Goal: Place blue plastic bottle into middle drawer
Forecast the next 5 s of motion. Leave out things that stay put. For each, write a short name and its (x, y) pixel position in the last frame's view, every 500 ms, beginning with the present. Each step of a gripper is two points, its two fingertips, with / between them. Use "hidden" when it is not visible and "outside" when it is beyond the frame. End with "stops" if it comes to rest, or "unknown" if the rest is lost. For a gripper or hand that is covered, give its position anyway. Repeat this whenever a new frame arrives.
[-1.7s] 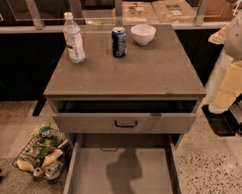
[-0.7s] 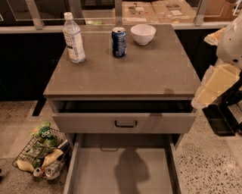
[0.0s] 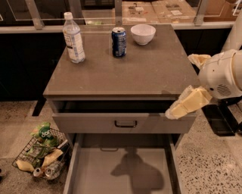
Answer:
robot gripper with yellow fingers: (169, 114)/(190, 57) (158, 96)/(189, 41) (153, 88)/(187, 36) (145, 80)/(180, 33) (128, 63)/(164, 26) (113, 54)/(149, 20) (102, 50)/(138, 17) (93, 49)/(128, 18) (80, 48)/(115, 23) (67, 47)/(102, 24) (58, 47)/(91, 25)

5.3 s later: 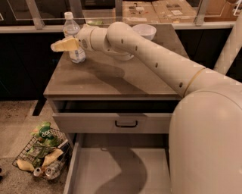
clear plastic bottle with white cap: (74, 39) (73, 39) (71, 39) (69, 40) (69, 40) (68, 35) (66, 25) (75, 31) (84, 36) (104, 54) (119, 71)
robot gripper with yellow fingers: (53, 47)/(85, 25) (54, 44)/(76, 28) (56, 40)/(67, 30) (55, 40)/(65, 31) (55, 40)/(65, 31) (54, 35)/(64, 25) (49, 27)/(61, 14) (58, 33)/(71, 16) (66, 39)/(80, 19) (88, 61)/(100, 39) (104, 79)/(116, 57)

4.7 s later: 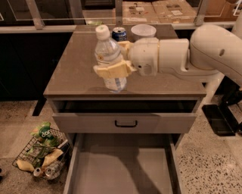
clear plastic bottle with white cap: (110, 60) (123, 77) (136, 93) (143, 109) (149, 124) (152, 138) (147, 147) (140, 154) (130, 154) (117, 159) (110, 160)
robot gripper with yellow fingers: (95, 69)/(106, 45) (109, 84)/(120, 62) (122, 100)/(134, 79) (131, 117)/(140, 94) (139, 133)/(146, 109) (143, 147)/(148, 123) (138, 157)/(141, 134) (131, 163)/(133, 141) (122, 163)/(123, 143) (108, 168)/(111, 151) (102, 169)/(105, 151)

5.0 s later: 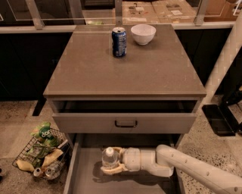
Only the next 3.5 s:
clear plastic bottle with white cap: (110, 160) (104, 162) (100, 163) (99, 165) (99, 167) stops
robot gripper with yellow fingers: (102, 169)/(105, 151) (96, 171)/(98, 153) (93, 173)/(95, 156) (92, 175)/(94, 158) (92, 176)/(94, 160) stops

